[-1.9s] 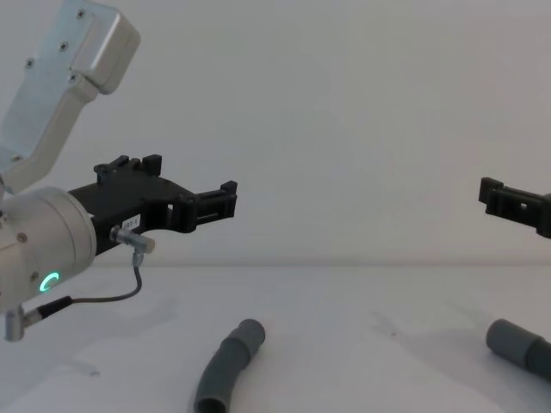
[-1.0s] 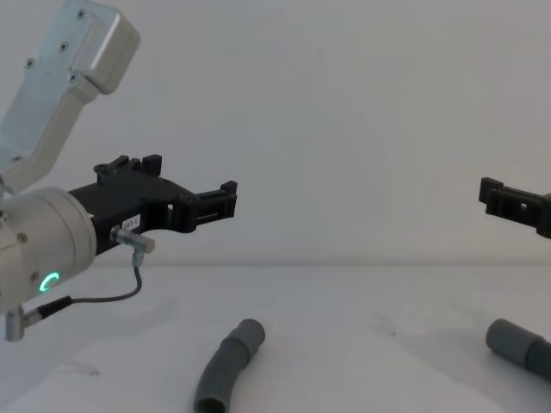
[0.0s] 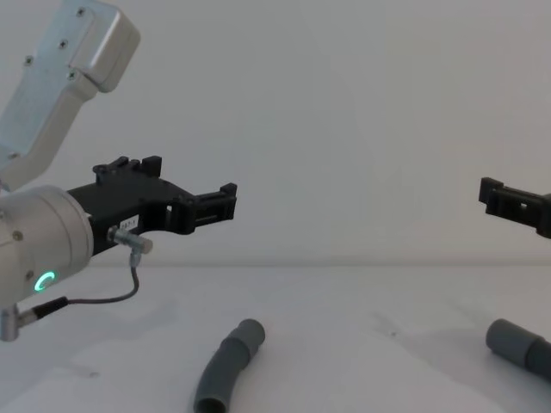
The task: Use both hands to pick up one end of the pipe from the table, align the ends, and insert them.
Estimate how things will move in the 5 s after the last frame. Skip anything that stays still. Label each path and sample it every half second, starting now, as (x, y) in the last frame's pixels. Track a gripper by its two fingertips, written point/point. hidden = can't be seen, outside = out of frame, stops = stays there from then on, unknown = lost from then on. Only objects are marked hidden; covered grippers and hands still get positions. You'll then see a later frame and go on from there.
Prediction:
robot's left gripper: (160, 166)/(232, 195) (165, 188)/(236, 219) (165, 209)/(236, 240) (170, 242)/(240, 272) (176, 264)/(245, 296) (181, 285)/(250, 319) (191, 303)/(261, 336) (194, 313)/(265, 344) (193, 322)/(265, 350) (195, 328)/(266, 356) (193, 335)/(263, 363)

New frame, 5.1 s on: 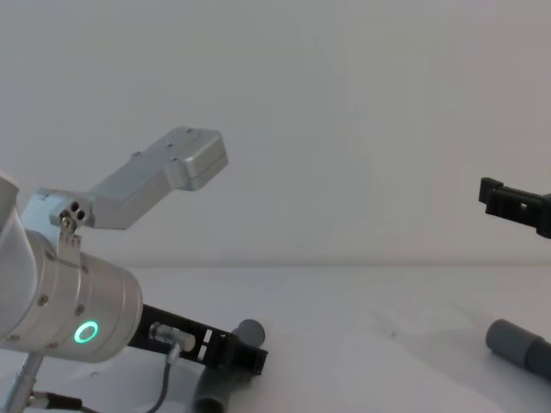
gray hose with white connector: (229, 361) (221, 359) (213, 357) stops
robot's left gripper: (195, 337)/(260, 363) (209, 345)/(243, 358) (213, 346)/(238, 357) stops
robot's right gripper: (459, 189)/(536, 178) (459, 189)/(536, 178) (459, 190)/(536, 178) (458, 217)/(534, 202) (470, 266)/(547, 245) (484, 302)/outside (490, 321)/outside (495, 341)/outside (496, 353)/outside (493, 362)/outside (492, 370)/outside

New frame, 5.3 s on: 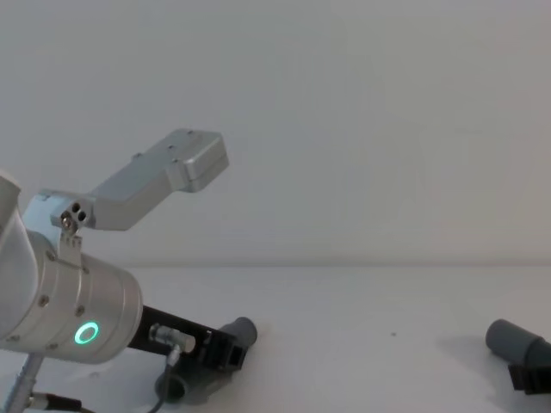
gray hose with white connector: (210, 356) (210, 356) (210, 356) (221, 326) (232, 297) (243, 267) (254, 252) (265, 237) (275, 227) (282, 235) (288, 243)
gray hose with wide socket: (536, 354) (536, 354) (536, 354) (538, 327) (541, 300) (544, 274) (542, 264) (539, 254) (535, 249) (525, 262) (514, 275)
robot's left gripper: (212, 347)/(238, 357) (213, 347)/(238, 357) (213, 347)/(238, 357) (213, 347)/(238, 357) (230, 321)/(255, 332) (245, 264)/(270, 275) (261, 229)/(282, 244) (277, 213)/(293, 234) (290, 225)/(300, 251) (296, 236)/(301, 265) (300, 243)/(305, 273)
robot's right gripper: (493, 376)/outside (496, 379)/outside (510, 375)/(545, 363) (519, 372)/(540, 365) (513, 350)/(533, 343) (526, 297)/(544, 288) outside outside (526, 269)/(535, 252) (509, 276)/(516, 257) (497, 298)/(503, 277)

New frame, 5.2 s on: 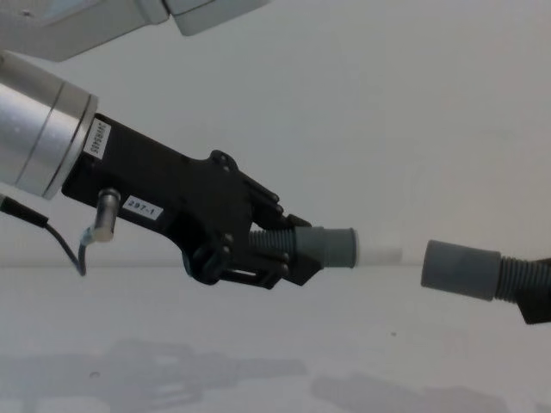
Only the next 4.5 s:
gray hose with white connector: (291, 246) (298, 253) (301, 257) (301, 259) (301, 262) (301, 266) (301, 269) (306, 274) (311, 280) (314, 282)
gray hose with wide socket: (510, 281) (507, 287) (506, 290) (503, 292) (500, 291) (498, 290) (496, 291) (493, 292) (497, 298) (499, 300)
robot's left gripper: (304, 245)/(308, 276) (313, 254)/(317, 285) (316, 256)/(320, 288) (315, 259)/(319, 291) (316, 263)/(320, 295) (316, 266)/(320, 298) (316, 270)/(320, 302) (321, 275)/(324, 308) (327, 281)/(330, 314) (331, 283)/(334, 316)
robot's right gripper: (494, 304)/(500, 282) (493, 311)/(499, 290) (492, 316)/(498, 294) (489, 317)/(495, 296) (482, 317)/(488, 296) (478, 316)/(484, 295) (477, 314)/(483, 294) (474, 315)/(479, 294) (473, 320)/(476, 297) (473, 321)/(476, 298)

